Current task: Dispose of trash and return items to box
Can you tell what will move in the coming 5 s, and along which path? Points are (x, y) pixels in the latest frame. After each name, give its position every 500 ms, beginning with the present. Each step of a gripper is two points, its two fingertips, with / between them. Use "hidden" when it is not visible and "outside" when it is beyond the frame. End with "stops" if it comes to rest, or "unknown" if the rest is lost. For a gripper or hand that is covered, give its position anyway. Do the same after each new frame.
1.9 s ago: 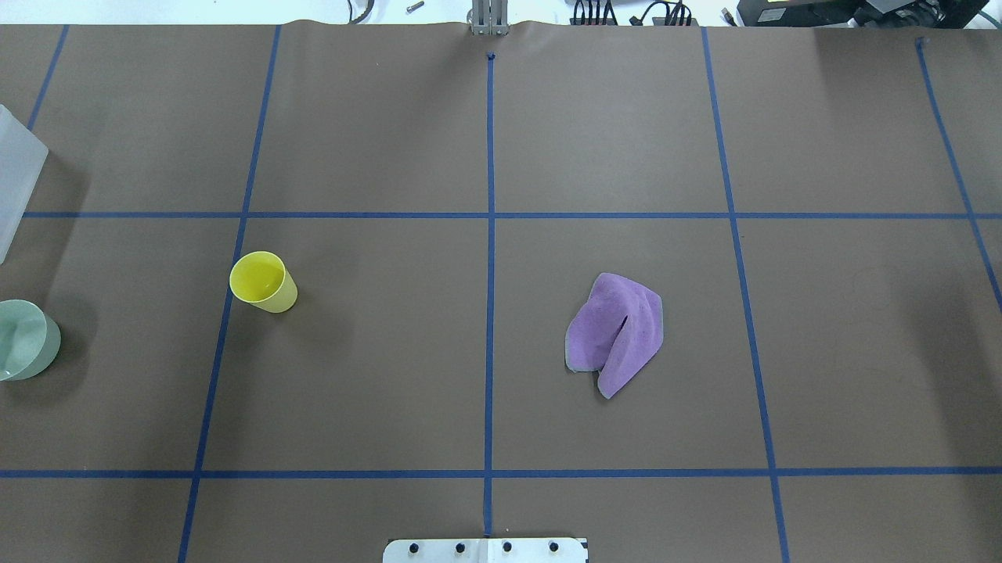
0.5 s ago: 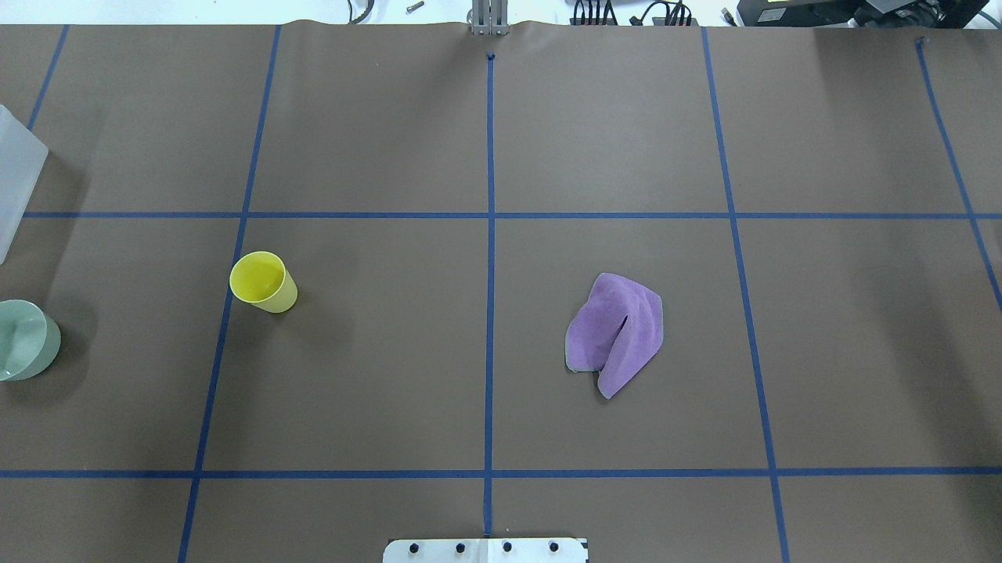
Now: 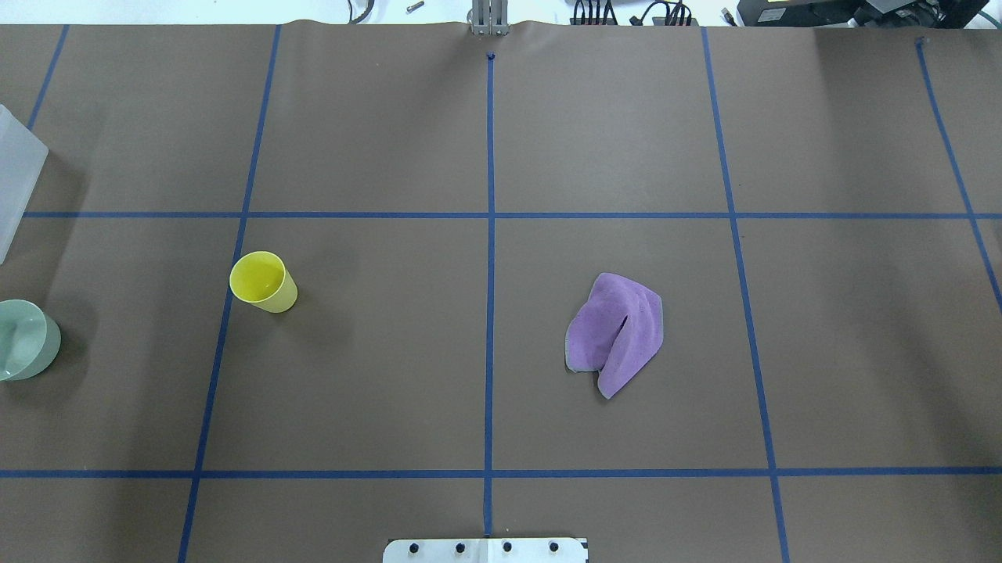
pale green bowl: (20, 339) (20, 339) (20, 339) (20, 339) (20, 339) (27, 340) (27, 333) (5, 300) hidden hidden hidden
robot's left gripper: outside outside outside outside outside outside/(16, 352) (20, 352)/(22, 352) outside outside outside outside
robot's right gripper: outside (964, 244)/outside (953, 248)/outside (950, 249)/outside (950, 248)/outside (950, 247)/outside (946, 242)/outside stops

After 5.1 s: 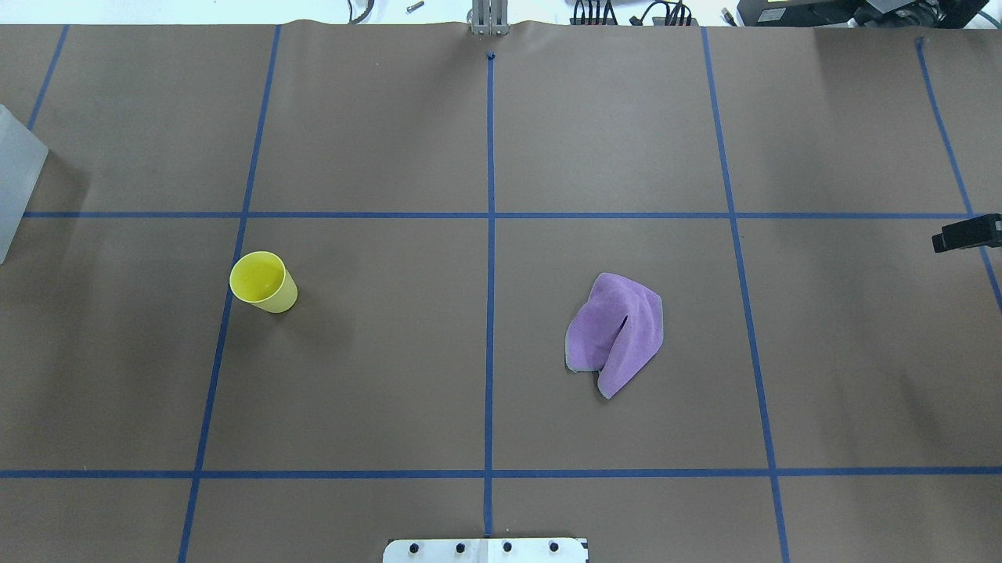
yellow cup: (263, 281) (263, 281) (263, 281) (263, 281) (263, 281) (263, 281) (265, 281) (276, 281) (234, 257) hidden hidden
robot's left gripper: outside outside outside outside (83, 202)/(140, 203) (186, 258)/(241, 256) (217, 287)/(265, 286) (260, 293)/(263, 293) (230, 275)/(231, 275) (77, 238)/(78, 238) outside

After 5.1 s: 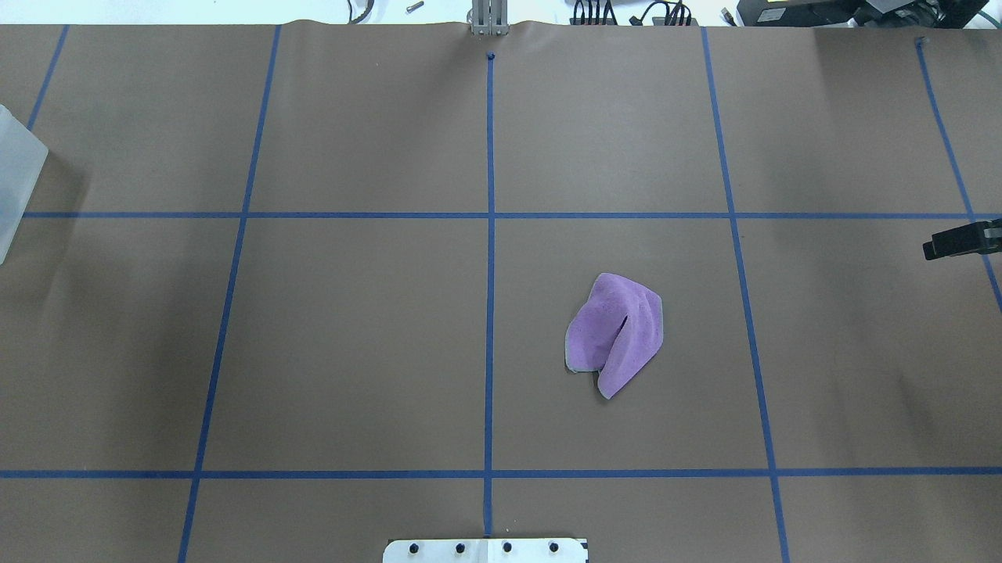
robot's right gripper: (930, 251)/(999, 243) (928, 252)/(997, 243) (923, 247)/(991, 238) (922, 245)/(990, 235) (914, 238)/(982, 229) (895, 233)/(963, 227) (835, 231)/(900, 230) (710, 251)/(776, 257) (599, 296)/(666, 304) (589, 324)/(648, 328) (604, 320)/(637, 323)

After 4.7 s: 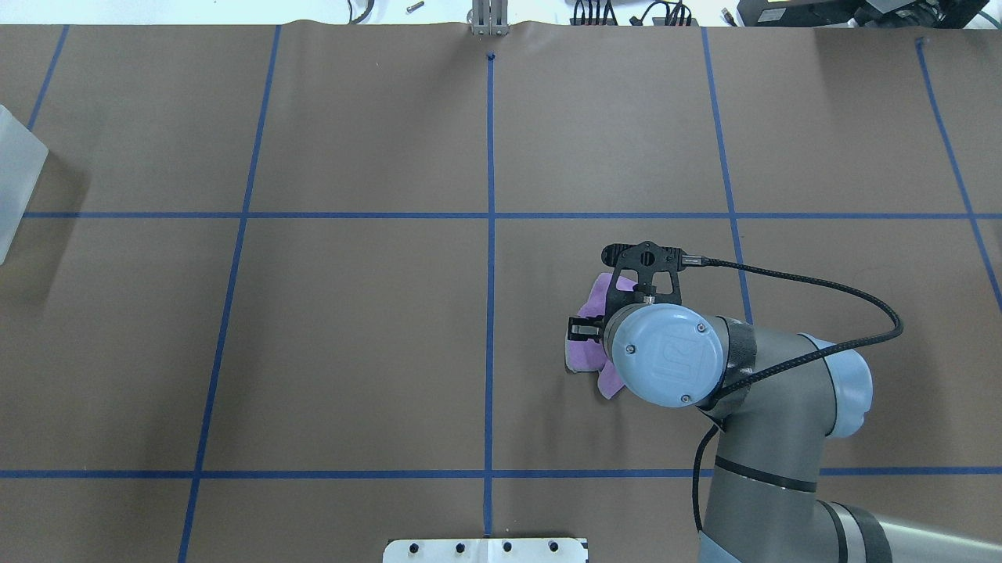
purple cloth: (615, 332) (615, 332) (615, 330) (620, 311) (678, 260) (868, 219) hidden hidden hidden hidden hidden
robot's right gripper: (592, 325)/(646, 329) (616, 315)/(630, 316) (623, 303)/(632, 304) (631, 285)/(632, 285) (696, 221)/(698, 221) (900, 151)/(901, 151) outside outside outside outside outside

